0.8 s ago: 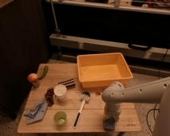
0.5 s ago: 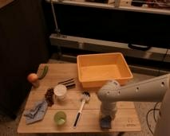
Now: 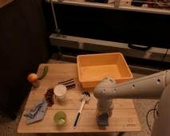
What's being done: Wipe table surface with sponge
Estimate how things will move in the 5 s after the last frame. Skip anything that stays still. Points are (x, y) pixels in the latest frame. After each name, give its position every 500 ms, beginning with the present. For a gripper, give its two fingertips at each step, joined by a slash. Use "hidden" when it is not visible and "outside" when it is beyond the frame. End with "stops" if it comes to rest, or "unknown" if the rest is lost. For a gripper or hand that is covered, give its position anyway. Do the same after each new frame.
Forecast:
blue sponge: (103, 120) (106, 112) (110, 106) (117, 105) (119, 112) (114, 118) (108, 124) (101, 121) (96, 114) (99, 106) (105, 101)
robot's right gripper: (102, 114)/(107, 114) (106, 106)/(111, 106) (110, 101)/(114, 101) (117, 100)/(121, 101) (118, 107)/(123, 108) (121, 115)/(125, 115) (108, 118)/(112, 118) (99, 122)/(103, 121) (95, 109)/(99, 108) (97, 102)/(101, 102) (105, 97)/(109, 97)

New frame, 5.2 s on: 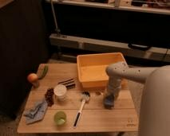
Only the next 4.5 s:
blue sponge: (109, 102) (117, 103) (119, 108) (120, 114) (118, 121) (111, 125) (105, 126) (99, 127) (99, 120) (102, 116)
robot's right gripper: (108, 97)/(113, 97) (117, 99)/(121, 100) (119, 104)/(124, 105) (121, 111)/(126, 112) (120, 114)/(124, 115) (112, 123)/(116, 123) (101, 124)/(106, 123) (98, 121)/(103, 120) (99, 115)/(103, 115) (102, 110)/(107, 110)

